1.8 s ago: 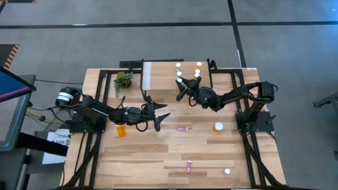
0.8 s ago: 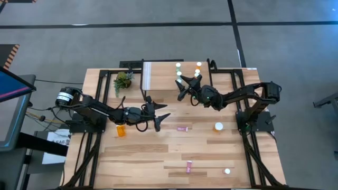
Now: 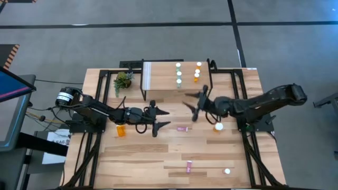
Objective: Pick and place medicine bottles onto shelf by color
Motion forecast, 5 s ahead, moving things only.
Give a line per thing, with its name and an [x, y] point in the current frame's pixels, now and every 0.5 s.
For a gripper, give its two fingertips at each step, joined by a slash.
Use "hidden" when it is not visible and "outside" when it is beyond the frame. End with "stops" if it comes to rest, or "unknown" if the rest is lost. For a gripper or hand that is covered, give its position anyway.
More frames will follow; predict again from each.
robot's left gripper: [170, 114]/[171, 122] [170, 122]/[170, 130] [175, 128]/[175, 135] [175, 128]/[175, 136] [175, 128]/[174, 136] [174, 128]/[174, 136] [174, 128]/[174, 136] [174, 128]/[174, 135] [179, 128]/[179, 136] [183, 127]/[182, 134] [180, 128]/[179, 133]
robot's right gripper: [182, 102]/[185, 94] [193, 139]/[192, 131] [190, 141]/[190, 133] [187, 133]/[188, 126] [185, 134]/[186, 127] [184, 134]/[185, 128] [185, 135]/[186, 130] [186, 138]/[187, 131] [193, 136]/[194, 129] [194, 134]/[195, 127] [194, 131]/[195, 124]

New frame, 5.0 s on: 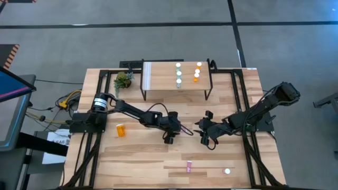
pink medicine bottle: [182, 129] [179, 124] [177, 120] [175, 115] [178, 113] stops
robot's left gripper: [180, 128]/[179, 133] [182, 125]/[182, 128] [178, 117]/[178, 120] [176, 115]/[176, 118] [180, 112]/[179, 116] stops
robot's right gripper: [194, 131]/[195, 124] [193, 131]/[194, 125] [189, 128]/[190, 121] [183, 120]/[183, 112] [183, 118]/[183, 106] [177, 119]/[176, 108] [173, 120]/[172, 110] [173, 120]/[173, 110] [174, 120]/[173, 110] [175, 119]/[175, 109] [177, 119]/[177, 109]

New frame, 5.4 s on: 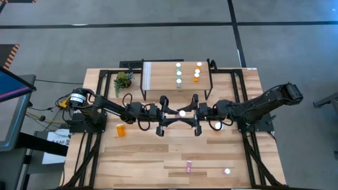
pink medicine bottle: [180, 115] [180, 113] [180, 112] [181, 107] [186, 104] [189, 106] [187, 108] [183, 110] [181, 111] stops
robot's left gripper: [181, 115]/[180, 119] [181, 114]/[180, 119] [182, 113]/[181, 120] [174, 103]/[175, 112] [170, 99]/[173, 107] [176, 101]/[179, 109] [180, 103]/[184, 111] [176, 101]/[181, 108] [178, 104]/[181, 112] [177, 104]/[181, 114] [178, 104]/[182, 115]
robot's right gripper: [177, 119]/[177, 110] [177, 117]/[177, 112] [177, 117]/[177, 112] [177, 110]/[179, 105] [184, 104]/[186, 100] [187, 103]/[189, 99] [184, 104]/[186, 101] [181, 104]/[183, 101] [179, 107]/[181, 104] stops

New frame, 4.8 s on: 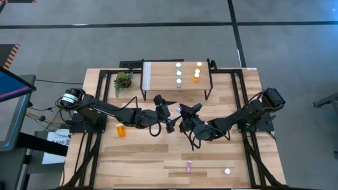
pink medicine bottle: [180, 111] [180, 111] [180, 111] [179, 111] [176, 106] [168, 95] [160, 84] [157, 77] hidden hidden hidden
robot's left gripper: [177, 103]/[182, 115] [178, 105]/[181, 114] [178, 106]/[181, 113] [178, 108]/[180, 111] [178, 106]/[179, 110] [171, 103]/[172, 106] [160, 84]/[162, 88] [158, 70]/[160, 73] [166, 67]/[167, 69] [162, 65]/[163, 68] [164, 65]/[165, 67]
robot's right gripper: [179, 108]/[180, 105] [179, 108]/[180, 105] [179, 108]/[180, 105] [179, 108]/[180, 105] [179, 106]/[182, 101] [182, 104]/[185, 99] [184, 102]/[189, 96] [194, 101]/[200, 94] [187, 125]/[188, 115] [195, 114]/[196, 106] [195, 113]/[196, 106]

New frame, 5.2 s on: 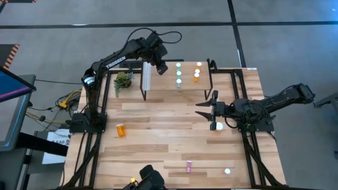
robot's left gripper: [164, 65]/[165, 67] [165, 66]/[166, 68] [164, 65]/[167, 69] [161, 65]/[163, 68] [162, 68]/[163, 72] [165, 116]/[164, 120] [166, 120]/[166, 124] [168, 120]/[168, 124] stops
robot's right gripper: [195, 112]/[196, 105] [195, 112]/[196, 105] [195, 112]/[196, 105] [195, 112]/[196, 105] [201, 114]/[201, 107] [201, 114]/[202, 107] [205, 126]/[205, 120] [212, 147]/[212, 140] [220, 162]/[222, 154] [226, 168]/[229, 160] [227, 176]/[231, 168]

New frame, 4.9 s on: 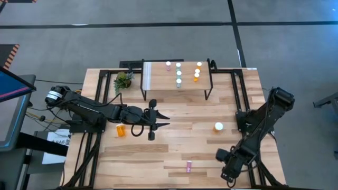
robot's left gripper: [170, 119]/[170, 123] [170, 119]/[170, 123] [170, 119]/[170, 123] [170, 119]/[170, 123] [167, 117]/[167, 121] [172, 113]/[173, 121] [181, 114]/[182, 125] [184, 118]/[184, 129] [183, 117]/[184, 126] stops
robot's right gripper: [226, 175]/[229, 166] [228, 175]/[232, 167] [228, 173]/[230, 168] [225, 171]/[227, 166] [212, 155]/[213, 150] [197, 129]/[198, 124] [192, 126]/[192, 122] [189, 126]/[190, 122] [189, 126]/[189, 122] [189, 126]/[189, 121] [190, 129]/[191, 122]

